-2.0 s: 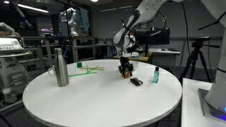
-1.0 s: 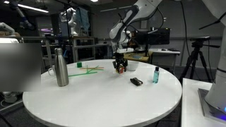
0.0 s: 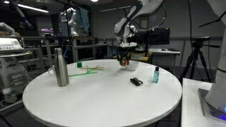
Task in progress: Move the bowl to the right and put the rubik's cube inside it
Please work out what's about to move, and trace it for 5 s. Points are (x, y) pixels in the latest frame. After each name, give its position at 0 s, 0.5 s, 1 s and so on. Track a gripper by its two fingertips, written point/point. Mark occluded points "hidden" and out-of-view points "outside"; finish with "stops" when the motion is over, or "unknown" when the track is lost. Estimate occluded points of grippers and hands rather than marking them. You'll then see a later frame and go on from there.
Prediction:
rubik's cube: (123, 62) (125, 60) (127, 59) (129, 59) (130, 59) (132, 59) stops
gripper: (128, 65)/(123, 66) (129, 63)/(124, 63) (130, 61)/(125, 62) (133, 61)/(127, 61) (134, 61)/(129, 61) stops

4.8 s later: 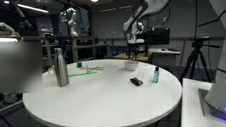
rubik's cube: (132, 58) (132, 60) (132, 60) (133, 61) (133, 62) (133, 62) (133, 63) (132, 65) stops
gripper: (135, 60)/(130, 60) (136, 62)/(131, 62) (136, 62)/(131, 63) (136, 63)/(131, 64) (137, 64)/(131, 65) (136, 65)/(131, 66) (136, 65)/(131, 66) (138, 64)/(130, 65) (137, 62)/(129, 63) (134, 57)/(126, 58) (131, 50)/(123, 51)

